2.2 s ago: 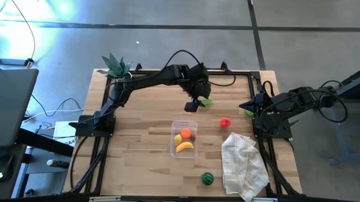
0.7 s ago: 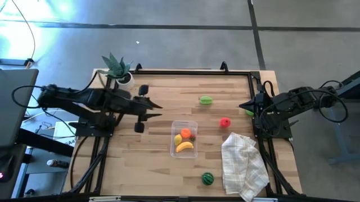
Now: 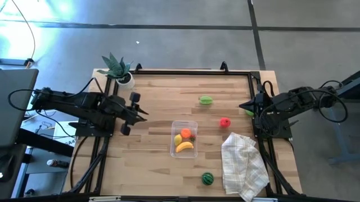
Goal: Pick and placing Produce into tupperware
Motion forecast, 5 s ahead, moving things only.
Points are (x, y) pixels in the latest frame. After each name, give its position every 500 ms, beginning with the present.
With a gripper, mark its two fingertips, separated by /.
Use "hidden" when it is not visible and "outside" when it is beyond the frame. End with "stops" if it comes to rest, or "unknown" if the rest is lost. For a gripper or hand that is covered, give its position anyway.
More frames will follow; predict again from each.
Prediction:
robot's right gripper: (239, 106)/(239, 106) (239, 106)/(239, 106) (239, 106)/(239, 106) (239, 106)/(239, 106) (239, 105)/(239, 105) (237, 106)/(237, 106) (243, 115)/(243, 115) (220, 138)/(219, 137) (211, 163)/(211, 160) (215, 171)/(215, 167) (212, 181)/(212, 171)

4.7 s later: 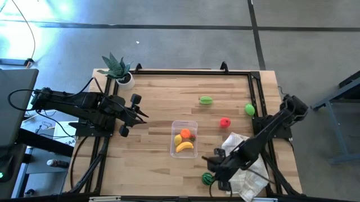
toy watermelon: (208, 178) (208, 178) (204, 177) (197, 174) (194, 170) (190, 168) (187, 167) stops
robot's right gripper: (212, 178)/(212, 172) (212, 182)/(212, 173) (208, 183)/(209, 173) (204, 183)/(205, 174) (196, 175)/(201, 168) (191, 174)/(198, 165) (185, 172)/(193, 162) (180, 172)/(189, 163) (179, 171)/(188, 162) stops

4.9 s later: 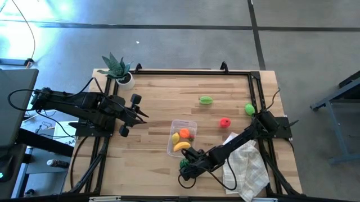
toy watermelon: (185, 165) (186, 165) (186, 165) (186, 165) (186, 165) (186, 165) (187, 167) (188, 168) (190, 175) (193, 157) (194, 134)
robot's right gripper: (179, 169)/(188, 161) (180, 168)/(188, 161) (180, 168)/(188, 161) (180, 168)/(188, 161) (181, 168)/(188, 161) (181, 168)/(188, 162) (182, 171)/(188, 164) (183, 173)/(188, 165) (186, 181)/(190, 171) (192, 170)/(193, 158) (189, 133)/(192, 123)

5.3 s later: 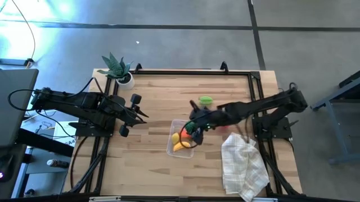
toy watermelon: (191, 128) (188, 135) (188, 138) (187, 139) (187, 139) (187, 140) (185, 142) (185, 143) (187, 143) (189, 140) (189, 138)
robot's right gripper: (187, 132)/(191, 123) (185, 142)/(189, 132) (186, 145)/(188, 135) (187, 146)/(188, 136) (187, 144)/(189, 134) (187, 145)/(189, 135) (186, 147)/(188, 135) (186, 150)/(189, 138) (189, 142)/(194, 131) (209, 119)/(222, 116) (216, 115)/(229, 114)

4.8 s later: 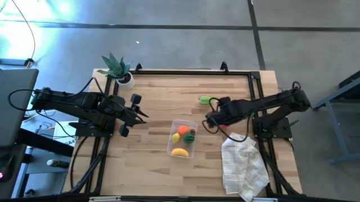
robot's right gripper: (216, 115)/(229, 113) (216, 114)/(228, 115) (219, 119)/(230, 123) (220, 120)/(232, 123) (219, 121)/(231, 124) stops

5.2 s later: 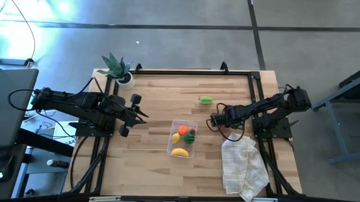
red toy apple: hidden hidden hidden hidden (201, 117) (190, 128) (183, 138) (182, 142) stops
robot's right gripper: (220, 121)/(228, 124) (219, 122)/(227, 124) (217, 121)/(225, 122) (207, 115)/(215, 111) (194, 120)/(201, 114) (180, 137)/(185, 130) (179, 145)/(183, 137) (179, 150)/(181, 141) stops

